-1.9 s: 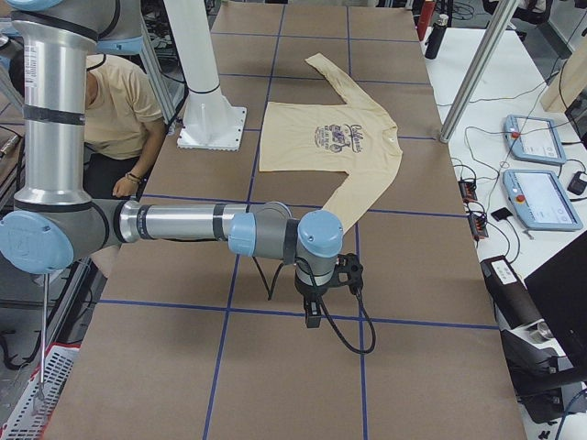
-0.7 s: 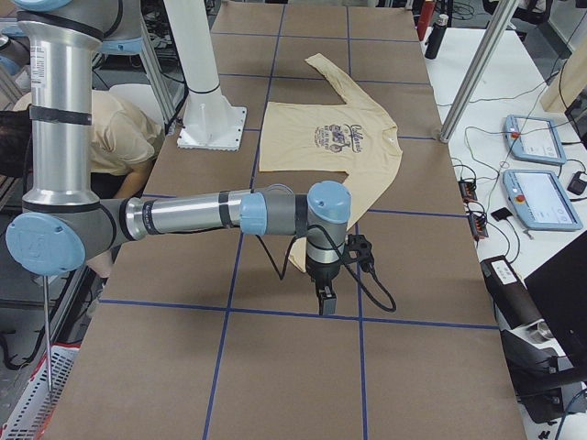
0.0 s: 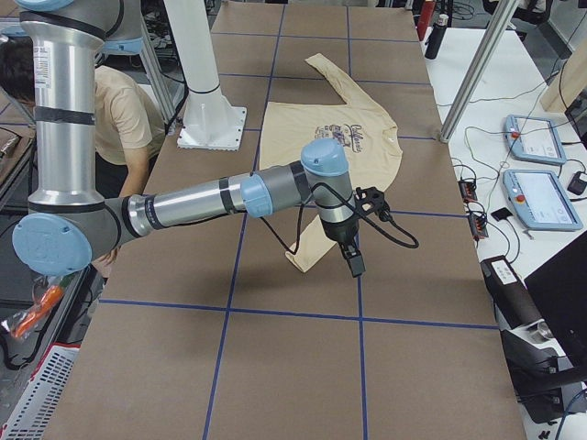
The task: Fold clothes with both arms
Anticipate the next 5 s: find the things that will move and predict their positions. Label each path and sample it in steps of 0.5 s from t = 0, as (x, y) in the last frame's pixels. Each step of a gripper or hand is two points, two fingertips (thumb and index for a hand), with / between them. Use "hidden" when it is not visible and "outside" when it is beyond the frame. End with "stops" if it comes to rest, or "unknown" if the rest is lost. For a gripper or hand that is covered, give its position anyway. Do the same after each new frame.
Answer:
orange plastic packet: (37, 310) (89, 219) (109, 180) (111, 171) (114, 171) (116, 174) (117, 176) hidden hidden hidden hidden
green-handled reacher tool: (39, 234) (51, 274) (67, 272) (87, 245) (94, 237) (97, 235) stops
hand on the right: outside (109, 186)/(112, 194) (111, 181)/(112, 190) (115, 174)/(113, 182) (117, 173)/(114, 182) (119, 173)/(115, 183) (119, 173)/(115, 183) (117, 171)/(114, 180) outside outside outside
robot's right gripper: (344, 247)/(357, 273) (345, 222)/(357, 248) (336, 206)/(339, 232) (327, 224)/(327, 246) (315, 244)/(314, 264) (309, 252)/(309, 269) (308, 256)/(308, 271) (308, 259)/(308, 271) (309, 262)/(309, 264) (315, 247)/(315, 247) (350, 206)/(350, 206)

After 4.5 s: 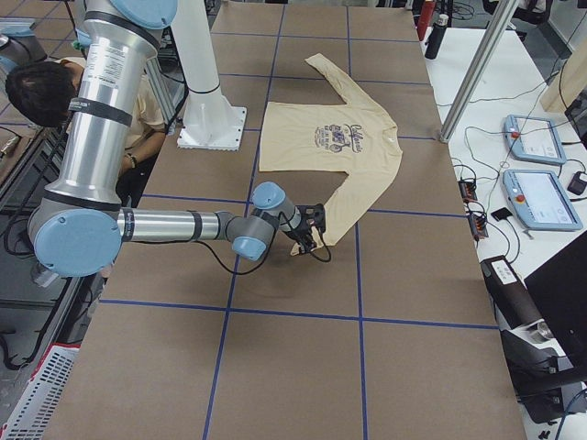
pale yellow long-sleeve shirt: (335, 148) (334, 144) (334, 139) (334, 136) (333, 133) stops
orange plastic packet: hidden hidden hidden (111, 180) (106, 176) (102, 174) (97, 177) (96, 172) (98, 169) (100, 169) hidden
hand on the right: outside outside outside (110, 172)/(116, 183) (105, 170)/(109, 181) (102, 169)/(105, 182) (101, 169)/(107, 190) (99, 166)/(100, 181) (100, 164)/(99, 176) (103, 163)/(102, 175) (106, 164)/(105, 175)
robot's left gripper: outside outside outside outside outside outside outside outside outside (346, 20)/(339, 28) (339, 35)/(333, 43)
robot's right gripper: (315, 247)/(315, 247) (349, 207)/(349, 207) (382, 152)/(382, 152) (396, 105)/(396, 105) (390, 86)/(390, 86) (373, 78)/(373, 78) (366, 69)/(365, 73) (371, 55)/(369, 67) (383, 68)/(383, 81) (375, 108)/(381, 124) (351, 160)/(361, 180)

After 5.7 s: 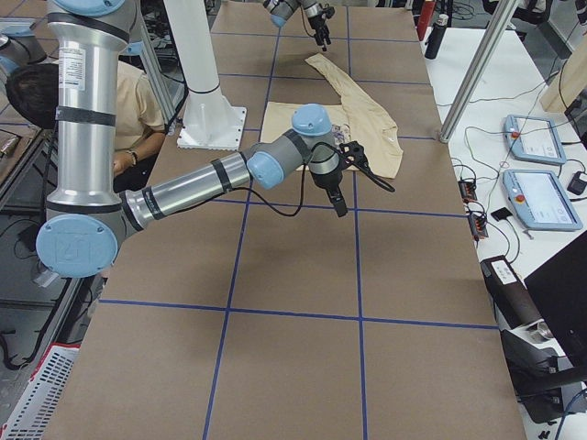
robot's left gripper: (329, 48)/(325, 54) (326, 52)/(324, 56) (323, 53)/(320, 57) (321, 56)/(318, 59) (320, 56)/(317, 60) (318, 56)/(316, 58) (316, 54)/(316, 54) (316, 53)/(316, 53) (329, 51)/(329, 51) (343, 56)/(343, 56) (361, 87)/(361, 87)

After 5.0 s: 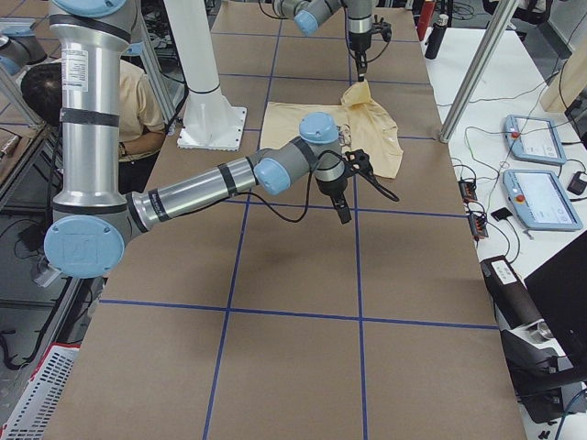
hand on the right: outside outside outside outside outside (108, 168)/(113, 181) (105, 167)/(110, 179) (101, 165)/(106, 177) (98, 164)/(102, 175) (95, 164)/(100, 174) (92, 164)/(98, 173)
robot's left gripper: (362, 90)/(362, 90) (368, 124)/(368, 125) (366, 135)/(371, 139) (355, 120)/(360, 131) (332, 88)/(331, 97) (315, 74)/(312, 82) (295, 83)/(292, 90) (276, 94)/(273, 102) (270, 100)/(268, 106) stops
robot's right gripper: (335, 198)/(345, 221) (336, 199)/(346, 222) (336, 199)/(346, 222) (337, 187)/(345, 211) (324, 159)/(329, 181) (299, 143)/(299, 162) (284, 137)/(283, 154) stops

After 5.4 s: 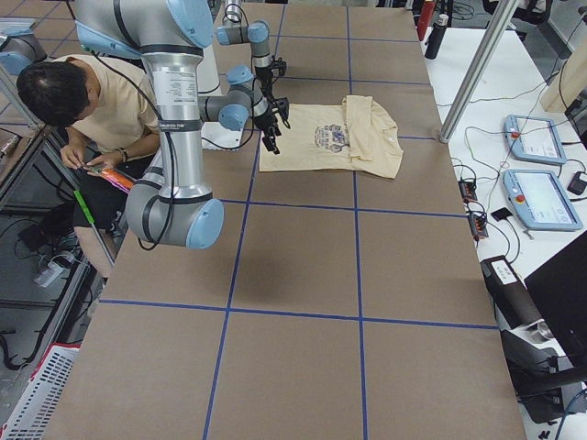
orange plastic packet: (112, 177) (115, 180) (110, 182) (100, 182) (98, 184) (104, 193) (112, 207) stops
green-handled reacher tool: (99, 234) (99, 234) (99, 234) (99, 234) (99, 234) (84, 246) (61, 265) (54, 287) (53, 310) (51, 302) (39, 258)
hand on the left: (83, 162)/(78, 168) (88, 166)/(82, 170) (93, 168)/(87, 175) (99, 171)/(91, 180) (85, 184)/(73, 194) (73, 191)/(61, 198) (68, 193)/(56, 196) (60, 214)/(49, 217) (52, 243)/(41, 245) (50, 226)/(40, 228) (62, 201)/(51, 204)
hand on the right: (89, 164)/(96, 171) (92, 168)/(102, 175) (97, 171)/(103, 180) (104, 172)/(102, 185) (106, 174)/(102, 186) (110, 177)/(108, 188) (116, 180)/(117, 192) stops
robot's right gripper: (280, 137)/(278, 154) (279, 137)/(278, 154) (279, 138)/(278, 154) (280, 144)/(278, 161) (277, 155)/(275, 172) (271, 159)/(269, 174) (266, 161)/(265, 171) (265, 162)/(264, 173) (264, 165)/(263, 173) stops

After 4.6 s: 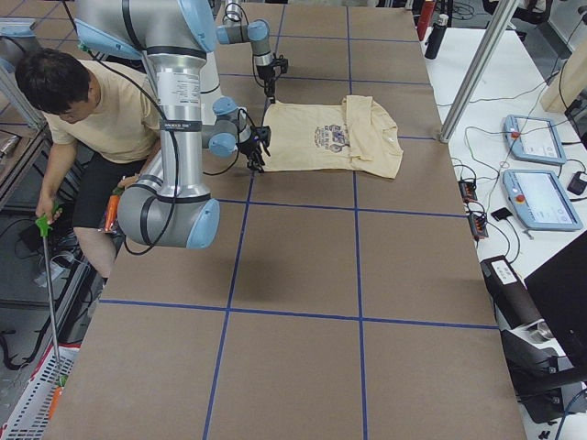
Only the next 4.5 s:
pale yellow long-sleeve shirt: (331, 137) (332, 136) (331, 135) (307, 129) (290, 124) (299, 127) (309, 130) (314, 132) stops
green-handled reacher tool: (50, 298) (35, 245) (20, 196) (19, 186) (21, 186) (32, 235) (44, 284) (60, 297) (82, 270) (103, 243)
hand on the left: (50, 219)/(40, 221) (65, 196)/(55, 198) (79, 174)/(68, 177) (79, 168)/(67, 171) (78, 168)/(66, 170) (73, 192)/(61, 195) (68, 217)/(55, 219) (71, 225)/(59, 227) (83, 213)/(74, 217) (96, 201)/(88, 207)
robot's left gripper: (274, 105)/(273, 105) (274, 104)/(274, 105) (273, 100)/(273, 100) (259, 72)/(258, 72) (236, 65)/(236, 65) (267, 81)/(267, 81) (300, 74)/(300, 74) (318, 72)/(318, 72) (331, 93)/(331, 93) (334, 93)/(334, 95)
robot's right gripper: (263, 166)/(262, 173) (263, 166)/(263, 167) (267, 155)/(266, 156) (251, 130)/(251, 130) (222, 114)/(222, 114) (263, 123)/(263, 124) (304, 121)/(304, 122) (325, 129)/(325, 129) (335, 147)/(335, 147) (342, 154)/(342, 156)

